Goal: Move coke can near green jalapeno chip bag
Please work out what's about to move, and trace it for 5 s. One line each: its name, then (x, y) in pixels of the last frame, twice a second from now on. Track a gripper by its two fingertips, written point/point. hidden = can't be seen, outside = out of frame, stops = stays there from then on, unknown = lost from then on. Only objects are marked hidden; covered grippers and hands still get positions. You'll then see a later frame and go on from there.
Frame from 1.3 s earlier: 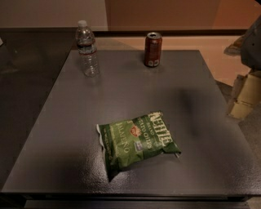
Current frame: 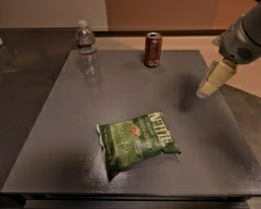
robot gripper: (200, 95)/(213, 42) (192, 85)/(210, 41) (184, 75)/(207, 39) (176, 67)/(202, 39) (165, 64)/(192, 38) (155, 62)/(182, 38) (148, 60)/(174, 38) (142, 58)/(163, 39) (142, 56)/(155, 41) (145, 53)/(150, 43) (146, 54)/(151, 43)

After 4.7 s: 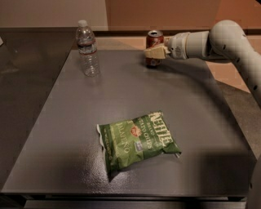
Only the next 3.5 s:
red coke can: (155, 49) (155, 52) (154, 59) (152, 70) (147, 79) (143, 85) (139, 89) (137, 92)
robot gripper: (145, 53)/(150, 43) (146, 57)/(151, 46) (145, 64)/(150, 53) (142, 76)/(148, 63) (139, 86)/(144, 72) (134, 93)/(140, 78) (130, 97)/(136, 81) (135, 108)/(136, 72)

